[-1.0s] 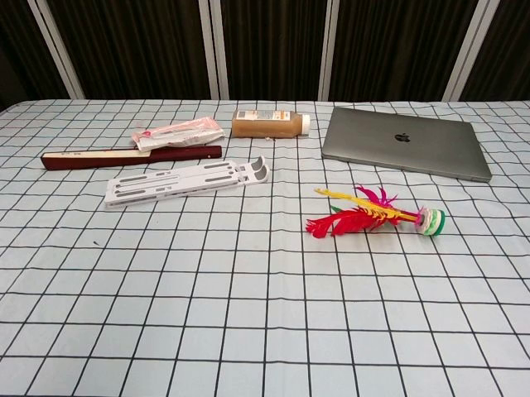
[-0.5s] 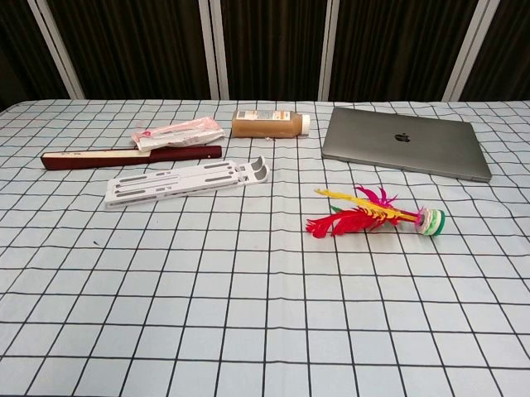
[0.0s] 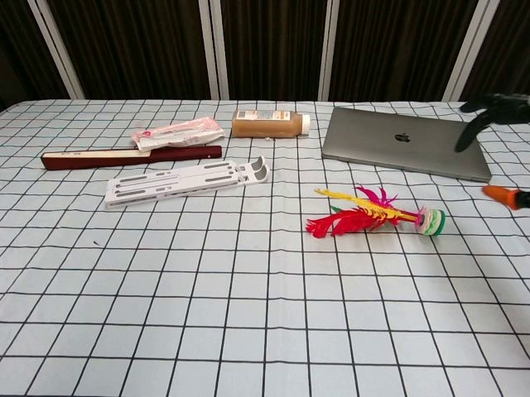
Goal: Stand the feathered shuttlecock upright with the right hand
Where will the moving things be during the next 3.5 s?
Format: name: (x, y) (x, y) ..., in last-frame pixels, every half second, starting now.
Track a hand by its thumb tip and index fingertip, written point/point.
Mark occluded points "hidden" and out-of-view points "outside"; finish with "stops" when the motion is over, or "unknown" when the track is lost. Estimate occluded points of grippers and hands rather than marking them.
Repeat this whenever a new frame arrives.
colorful feathered shuttlecock: (378, 215) (378, 215) (378, 215) (378, 215) (378, 213) (391, 200) (444, 172) (475, 174)
right five-fingered robot hand: (484, 189)/(458, 150) (363, 213)/(354, 189) (341, 203)/(337, 184) (335, 208)/(339, 198) (333, 191)/(337, 186) (366, 165)/(370, 156) (472, 137)/(469, 102) (521, 154)/(513, 93)

